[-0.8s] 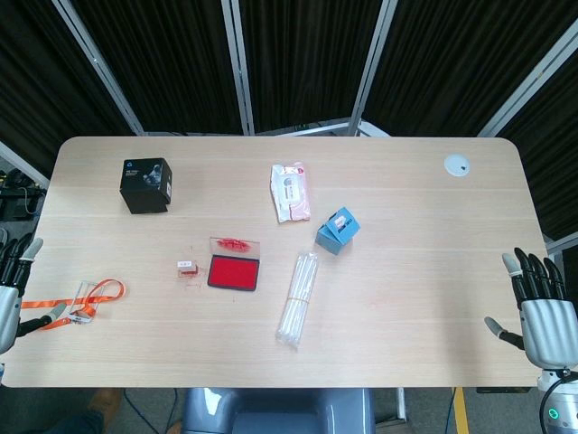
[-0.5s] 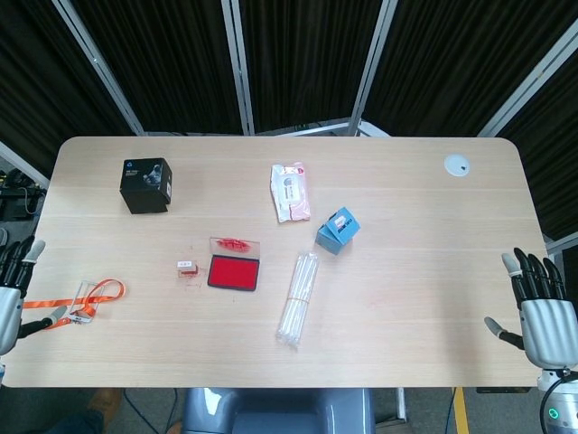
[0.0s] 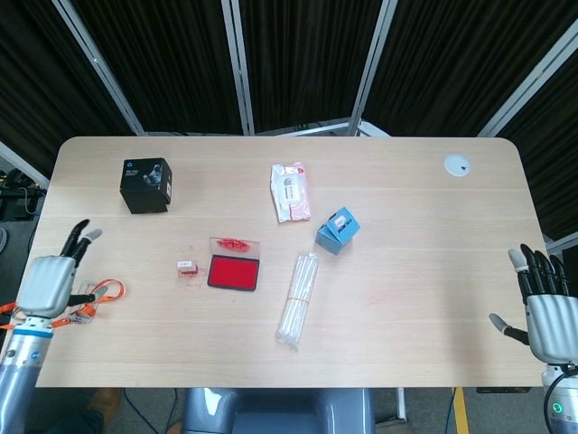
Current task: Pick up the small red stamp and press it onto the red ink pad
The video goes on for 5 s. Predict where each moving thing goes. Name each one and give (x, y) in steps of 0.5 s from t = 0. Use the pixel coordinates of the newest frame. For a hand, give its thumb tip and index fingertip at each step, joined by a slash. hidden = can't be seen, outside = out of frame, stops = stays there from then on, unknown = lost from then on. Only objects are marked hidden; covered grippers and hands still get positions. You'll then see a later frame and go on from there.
small red stamp: (187, 269) (187, 269) (187, 269) (187, 269) (187, 268) (188, 267) (188, 267) (193, 263) (205, 264) (219, 268) (224, 269)
left robot hand: (106, 288)/(100, 231) (168, 272)/(169, 246) (179, 273)/(180, 252) (185, 274)/(186, 256) (186, 273)/(187, 256) (188, 271)/(189, 258) (188, 270)/(189, 259) (193, 268)/(193, 255) (205, 268)/(206, 255) (219, 272)/(221, 259) (224, 274)/(226, 261)
right robot hand: (491, 316)/(511, 250) (494, 315)/(513, 250) (495, 314)/(514, 249) (496, 313)/(514, 249) (497, 312)/(516, 248) (498, 311)/(517, 247) (499, 311)/(518, 247) (499, 311)/(519, 247) (502, 309)/(522, 246) (505, 307)/(526, 244) (506, 307)/(527, 243)

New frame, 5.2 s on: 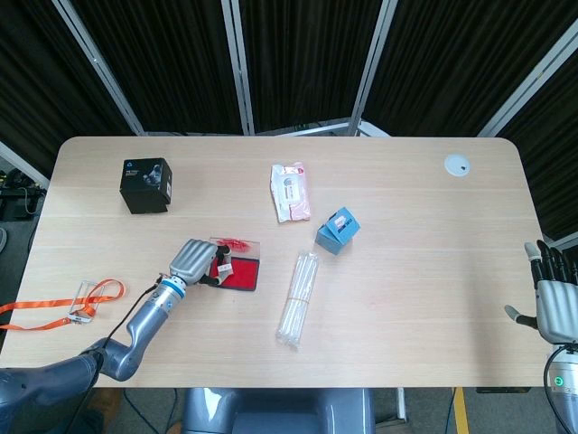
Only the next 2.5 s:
small red stamp: (226, 270) (227, 271) (219, 263) (192, 263) (188, 269) (188, 270)
left robot hand: (226, 275)/(228, 262) (227, 276)/(228, 263) (220, 267)/(221, 253) (192, 267)/(192, 254) (187, 272)/(188, 260) (188, 281)/(194, 254)

